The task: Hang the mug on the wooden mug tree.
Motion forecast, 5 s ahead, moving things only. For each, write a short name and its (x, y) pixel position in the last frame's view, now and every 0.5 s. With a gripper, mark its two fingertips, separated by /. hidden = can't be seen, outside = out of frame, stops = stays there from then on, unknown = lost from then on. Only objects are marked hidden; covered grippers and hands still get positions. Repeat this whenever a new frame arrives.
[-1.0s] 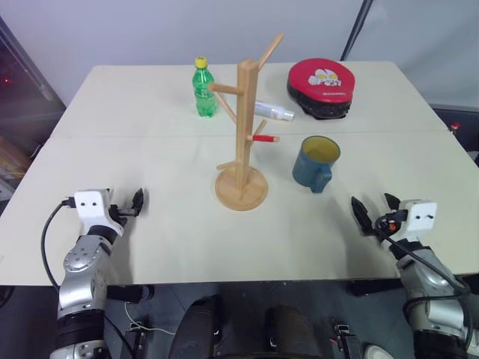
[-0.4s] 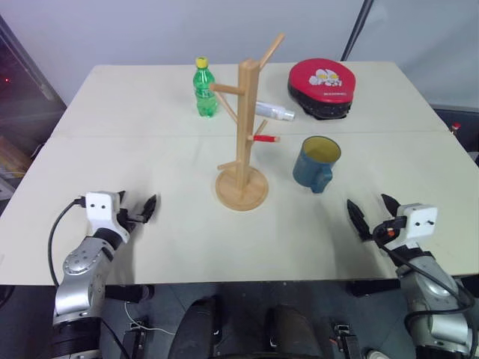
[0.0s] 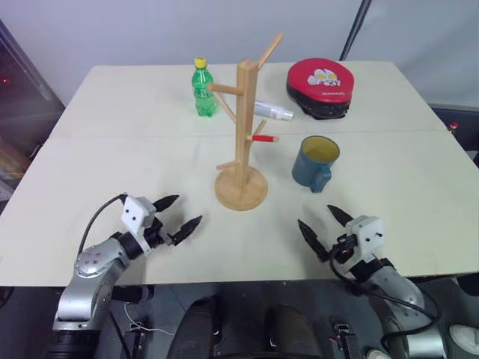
left gripper: (179, 195)/(202, 215) (210, 200)/(228, 230) (215, 201)/(232, 232) (216, 202)/(233, 233) (216, 200)/(233, 232) (216, 200)/(234, 230) (218, 200)/(235, 231) (219, 200)/(237, 232) (220, 199)/(238, 231) (222, 196)/(240, 229) (220, 194)/(239, 227)
right gripper: (298, 219)/(327, 205) (279, 206)/(308, 191) (280, 212)/(308, 197) (294, 193)/(296, 191) (313, 188)/(316, 185) (322, 185)/(325, 182) (324, 187)/(327, 185) (327, 188)/(330, 187) (331, 183)/(334, 182) (332, 179)/(335, 178) (335, 177)/(339, 174)

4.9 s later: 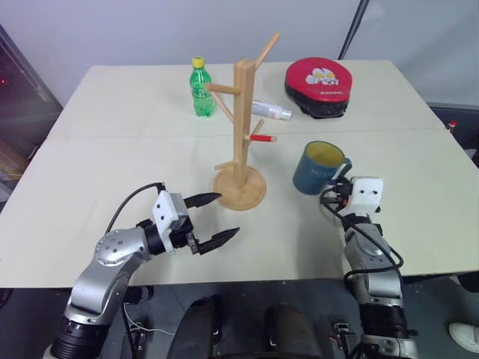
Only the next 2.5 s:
blue mug with yellow interior: (320, 168) (297, 183) (275, 175) (260, 166) stops
left gripper: (222, 194)/(240, 227) (215, 193)/(234, 224) (206, 181)/(225, 211) (195, 169)/(216, 197) (179, 163)/(204, 184) (163, 158)/(191, 172)
right gripper: (338, 178)/(342, 176) (321, 171)/(325, 168) (299, 152)/(302, 149) (286, 140)/(291, 136) (304, 151)/(319, 142) (322, 161)/(347, 148)

